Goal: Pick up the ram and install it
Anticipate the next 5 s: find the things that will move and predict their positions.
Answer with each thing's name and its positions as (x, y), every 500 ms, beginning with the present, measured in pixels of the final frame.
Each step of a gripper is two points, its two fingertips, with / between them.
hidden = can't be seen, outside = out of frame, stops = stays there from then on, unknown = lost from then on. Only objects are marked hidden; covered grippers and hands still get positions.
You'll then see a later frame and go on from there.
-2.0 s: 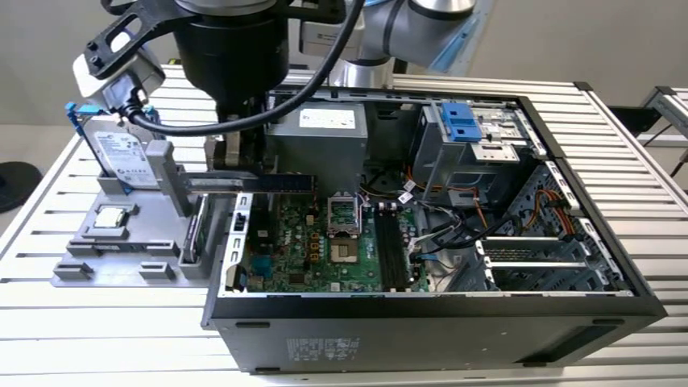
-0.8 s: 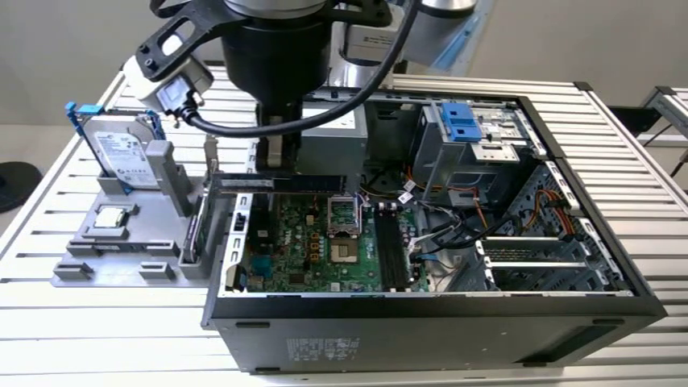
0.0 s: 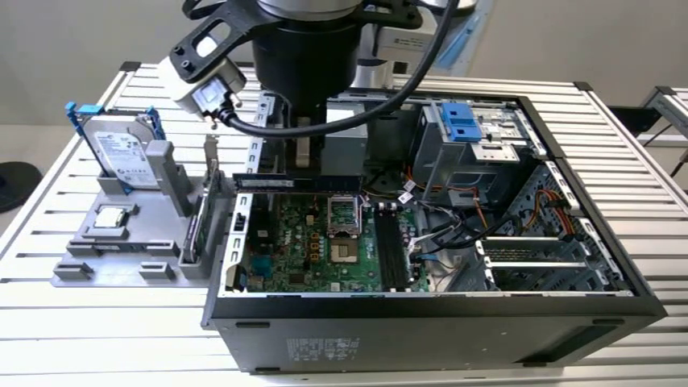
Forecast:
black RAM stick: (297, 184) (310, 184) (320, 185) (330, 185) (341, 185) (350, 185) (360, 186) (369, 186) (376, 187) (384, 188) (392, 188)
gripper: (303, 184)/(303, 184) (315, 185)/(315, 185) (326, 185)/(326, 185) (336, 185)/(336, 185) (346, 185)/(346, 185) (356, 186)/(356, 186) (364, 186)/(364, 186) (372, 187)/(372, 187) (380, 187)/(380, 187) (388, 188)/(388, 188) (396, 188)/(396, 188)

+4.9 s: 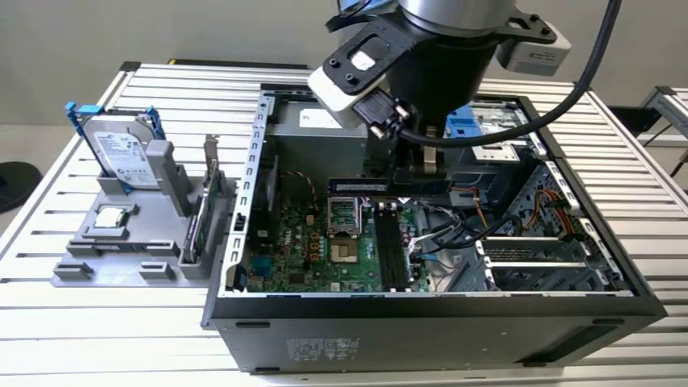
black RAM stick: (390, 188) (398, 189) (406, 189) (414, 190) (419, 190) stops
gripper: (395, 188)/(395, 188) (403, 189)/(403, 189) (411, 189)/(411, 189) (419, 190)/(419, 190) (425, 191)/(425, 191) stops

